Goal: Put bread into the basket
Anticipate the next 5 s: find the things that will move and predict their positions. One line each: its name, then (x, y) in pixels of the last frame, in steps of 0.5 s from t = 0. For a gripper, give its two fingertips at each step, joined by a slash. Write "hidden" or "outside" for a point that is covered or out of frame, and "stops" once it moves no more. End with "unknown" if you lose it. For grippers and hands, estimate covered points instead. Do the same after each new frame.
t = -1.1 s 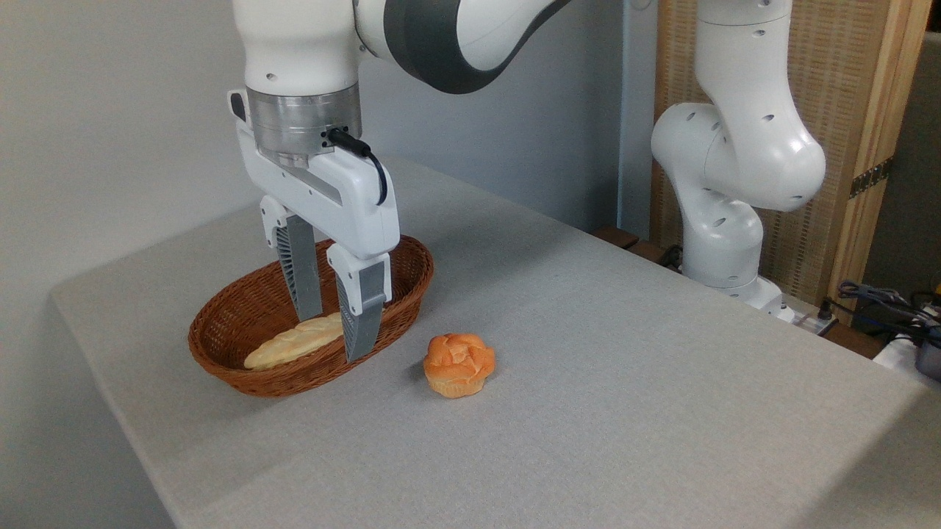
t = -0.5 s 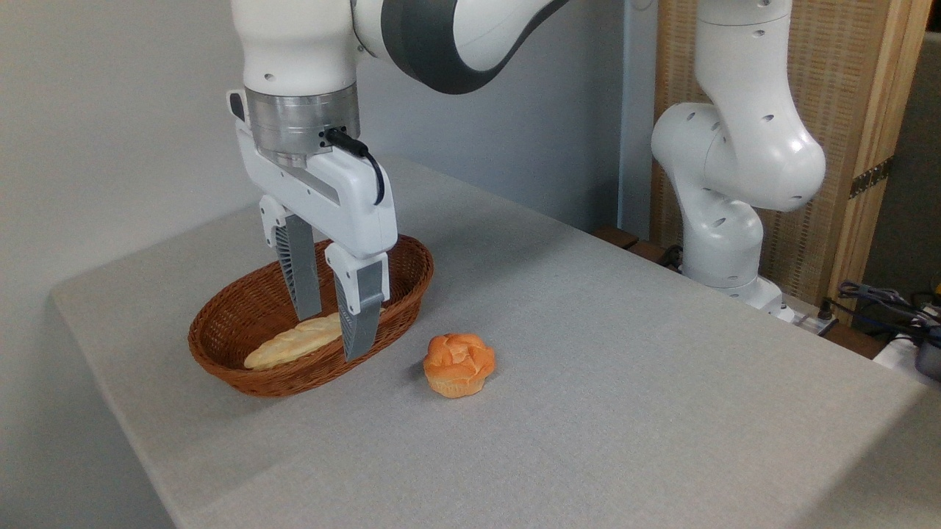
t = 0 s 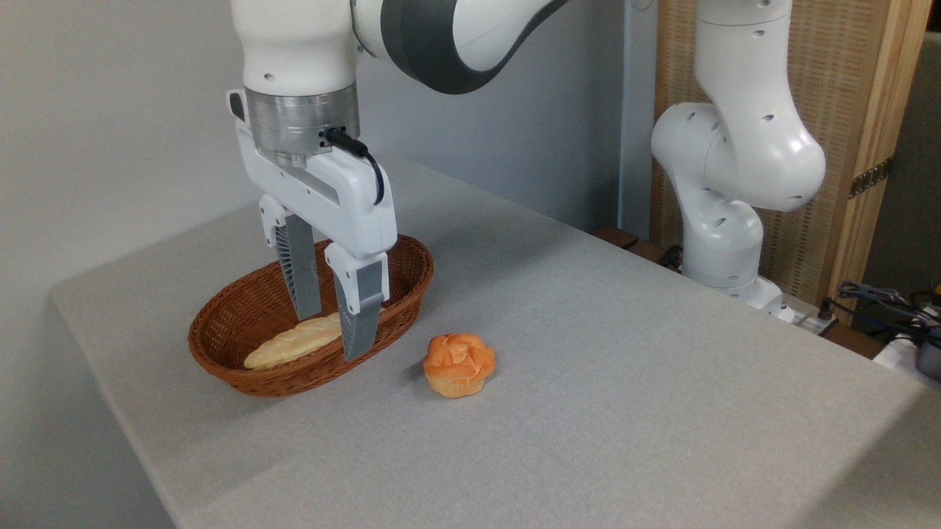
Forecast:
round orange bread roll: (459, 364) (459, 364) (459, 364) (459, 364) (459, 364) (459, 364) (459, 364) (447, 357) (409, 331) (371, 305) (337, 293)
robot gripper: (356, 357)/(310, 317) (370, 356)/(324, 318) (402, 355)/(362, 315) (448, 359)/(423, 313) (468, 371)/(449, 326) (473, 383)/(454, 339) (470, 388)/(454, 350) (457, 379)/(444, 349) (420, 348)/(405, 321) (384, 317)/(366, 293) (350, 302)/(332, 279)

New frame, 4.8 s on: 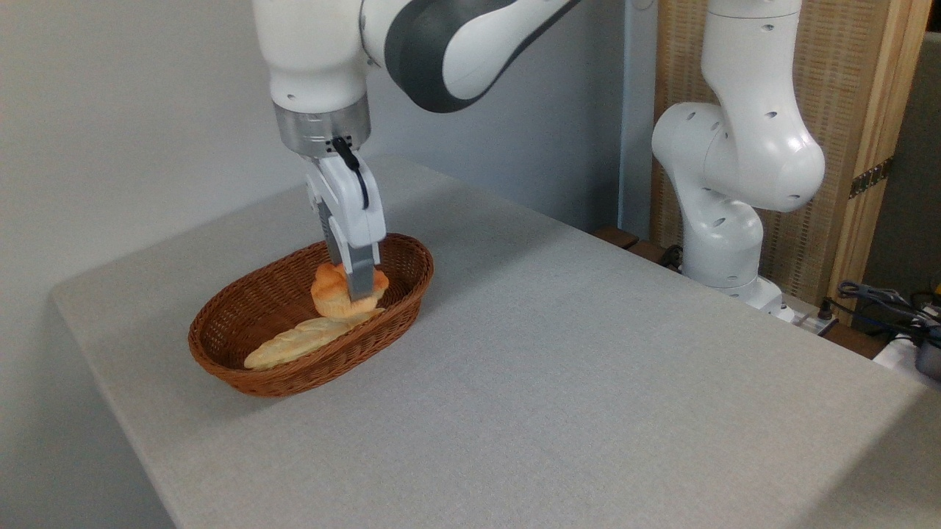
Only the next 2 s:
round orange bread roll: (348, 289) (320, 297) (317, 302) (319, 295) (325, 281)
robot gripper: (362, 298)/(343, 276) (332, 306)/(317, 284) (328, 317)/(311, 290) (323, 328)/(297, 292) (316, 339)/(276, 292)

